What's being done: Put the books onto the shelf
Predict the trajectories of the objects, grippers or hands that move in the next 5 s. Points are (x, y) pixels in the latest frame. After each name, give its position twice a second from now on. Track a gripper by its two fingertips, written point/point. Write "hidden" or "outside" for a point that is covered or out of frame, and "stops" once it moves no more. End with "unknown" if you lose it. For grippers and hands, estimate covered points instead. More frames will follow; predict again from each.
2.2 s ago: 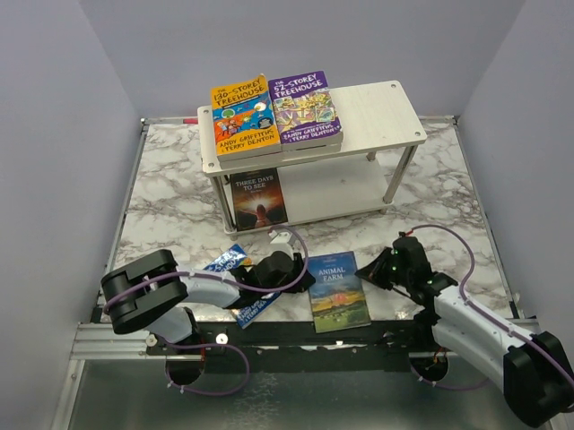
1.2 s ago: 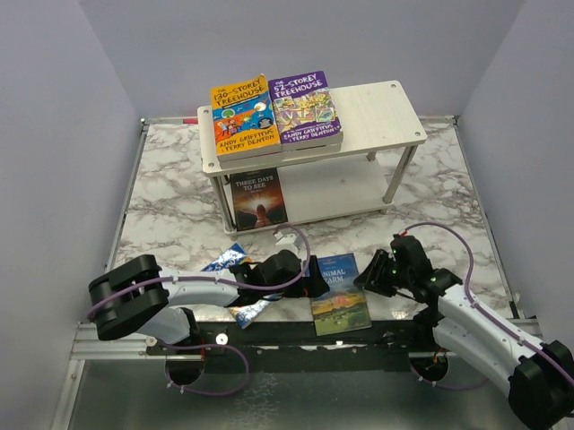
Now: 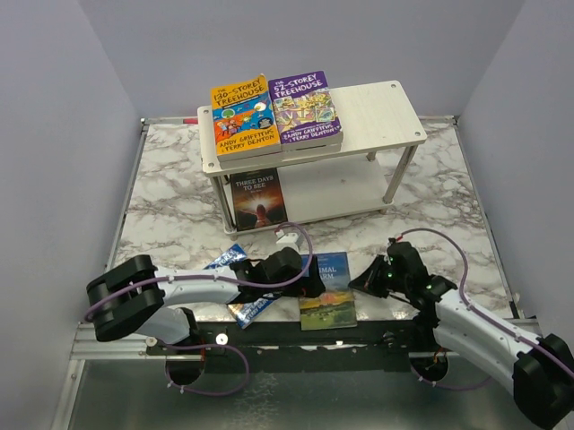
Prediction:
robot's left gripper: (297, 285)/(324, 287) (287, 291)/(315, 292) (294, 297)/(320, 297) (299, 299)/(322, 297) (297, 298)/(315, 293) (295, 296)/(304, 292) (293, 291)/(304, 287) (297, 295)/(308, 291) (301, 299)/(316, 294) (295, 298)/(315, 292) (292, 314)/(316, 310)
robot's right gripper: (351, 284)/(351, 284) (350, 287)/(350, 287) (348, 289)/(348, 289) (348, 283)/(348, 283) (347, 284)/(347, 284) (346, 288)/(346, 288) (345, 287)/(345, 287) (345, 283)/(345, 283) (348, 283)/(348, 283) (346, 293)/(355, 298) (351, 303)/(361, 310)

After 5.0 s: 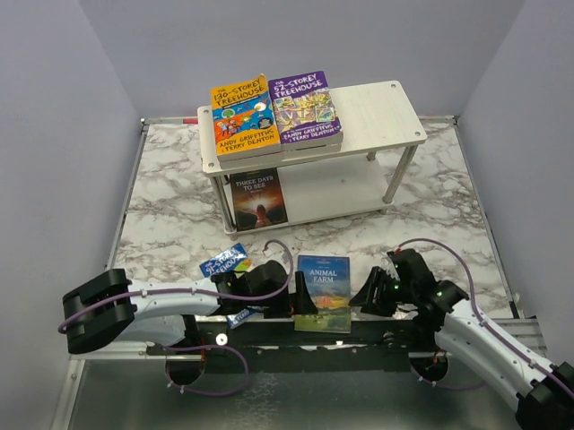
Animal Farm book: (323, 293) (323, 292) (324, 291) (319, 287) (321, 280) (323, 270) (336, 261) (345, 253) (350, 245) (358, 240) (360, 235)
robot's left gripper: (292, 314)/(317, 311) (295, 326)/(321, 323) (303, 326)/(326, 321) (302, 321)/(313, 317) (305, 309)/(305, 309) (312, 298)/(313, 297) (327, 294)/(327, 294) (330, 290)/(331, 290) (335, 282)/(335, 283) (333, 279)/(333, 280) (331, 276)/(332, 276)
robot's right gripper: (351, 303)/(361, 310) (348, 307)/(358, 313) (348, 309)/(351, 311) (346, 304)/(347, 305) (345, 302)/(345, 302) (341, 295)/(352, 302) (346, 288)/(358, 297) (351, 278)/(360, 287) (357, 266)/(360, 273) (366, 264)/(362, 264) (377, 264)/(373, 261)

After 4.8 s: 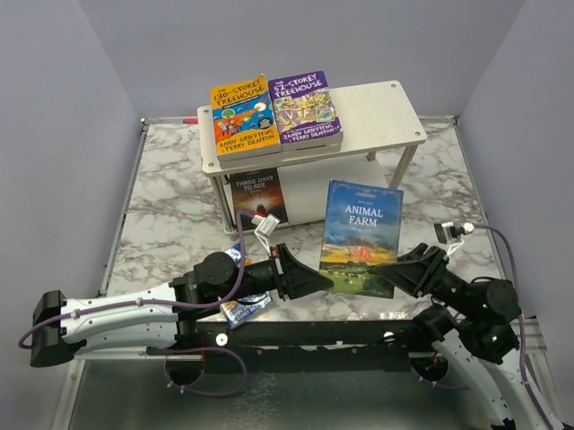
Animal Farm book: (361, 239) (359, 229) (359, 219) (363, 217) (369, 228) (339, 236) (309, 207) (283, 199) (258, 191) stops
robot's left gripper: (332, 279)/(332, 279) (329, 268)/(330, 269) (332, 258)/(332, 259) (334, 255)/(336, 257) (301, 248)/(318, 254) (262, 228)/(291, 239) (241, 226)/(273, 242) (221, 225)/(251, 240) stops
robot's right gripper: (375, 265)/(371, 263) (371, 257)/(369, 255) (368, 254)/(367, 253) (370, 252)/(370, 252) (375, 260)/(375, 260) (345, 261)/(346, 261) (316, 231)/(316, 231) (282, 212)/(282, 213) (265, 205)/(265, 205) (262, 211)/(262, 211) (258, 212)/(265, 215)

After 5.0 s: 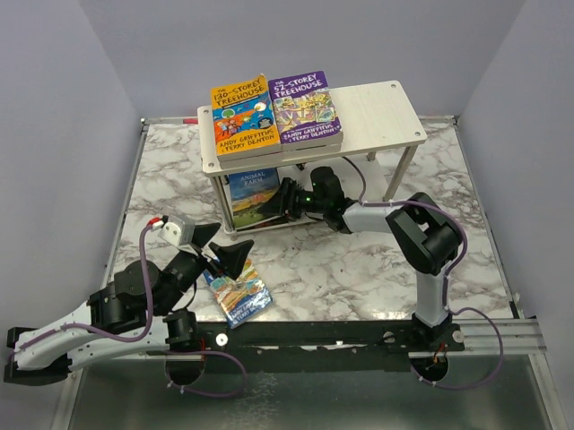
blue 91-Storey Treehouse book: (236, 284) (236, 284) (236, 284) (236, 284) (236, 284) (236, 284) (236, 284) (236, 284) (236, 285) (272, 282) (306, 279)
robot's left gripper: (220, 224)/(251, 239) (220, 223)/(251, 239) (219, 223)/(250, 238) (218, 223)/(249, 238) (223, 235)/(251, 242) (214, 253)/(241, 248) (212, 254)/(238, 248) (212, 254)/(238, 248) (212, 254)/(238, 248) (221, 258)/(249, 253) (256, 279)/(284, 279)
robot's right gripper: (258, 212)/(265, 215) (263, 211)/(273, 215) (279, 210)/(289, 213) (285, 214)/(292, 217) (299, 234)/(309, 236) (271, 278)/(282, 276) (253, 279)/(265, 276) (251, 286)/(260, 283) (255, 282)/(255, 282) (293, 284)/(293, 284) (335, 287)/(335, 287)

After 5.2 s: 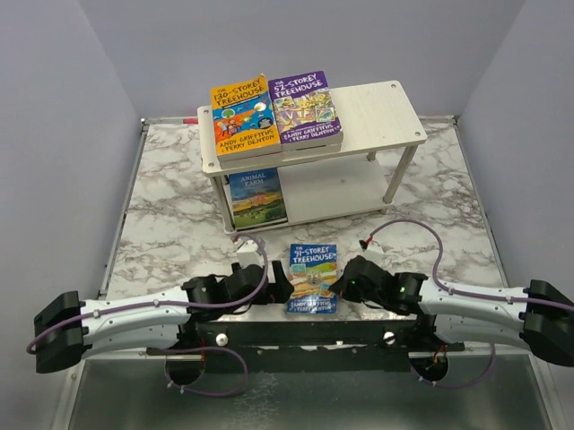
blue 91-Storey Treehouse book: (313, 278) (311, 277) (310, 275) (306, 275) (308, 270) (309, 257) (304, 250) (297, 240) (290, 229) (284, 227) (283, 228)
robot's left gripper: (265, 286)/(292, 286) (284, 284)/(306, 281) (292, 283)/(306, 280) (296, 287)/(300, 286) (300, 281)/(303, 280) (299, 270)/(301, 269) (299, 265)/(300, 264) (294, 257)/(294, 256) (283, 244)/(283, 244) stops
robot's right gripper: (335, 289)/(335, 289) (332, 291)/(332, 291) (329, 292)/(329, 292) (324, 293)/(324, 293) (328, 295)/(339, 300) (339, 281)/(351, 285) (334, 270)/(346, 269) (312, 270)/(316, 264) (307, 271)/(306, 268) (304, 266)/(305, 264) (302, 259)/(302, 257)

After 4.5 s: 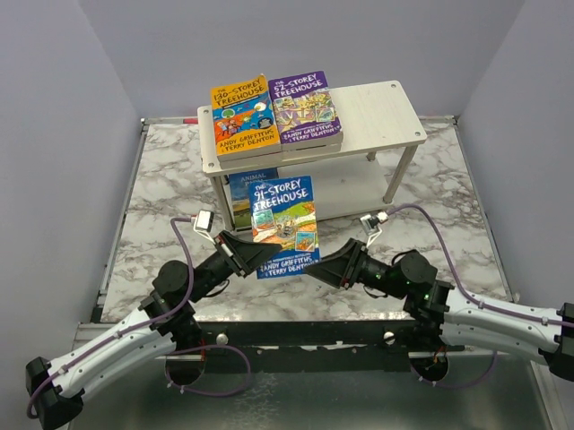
blue 91-Storey Treehouse book: (284, 227) (283, 228) (287, 230) (301, 231) (300, 216) (278, 204) (256, 193) stops
robot's left gripper: (280, 243)/(280, 243) (279, 244)/(279, 244) (279, 247)/(279, 247) (262, 244)/(274, 241) (232, 227)/(258, 226) (219, 226)/(248, 231) (216, 229)/(245, 239) stops
robot's right gripper: (304, 266)/(305, 264) (302, 259)/(302, 257) (305, 260)/(305, 260) (317, 261)/(319, 261) (309, 240)/(311, 241) (285, 225)/(288, 226) (271, 208)/(273, 209) (265, 210)/(267, 211) (263, 206)/(265, 208) (264, 207)/(266, 208) (263, 210)/(270, 214)

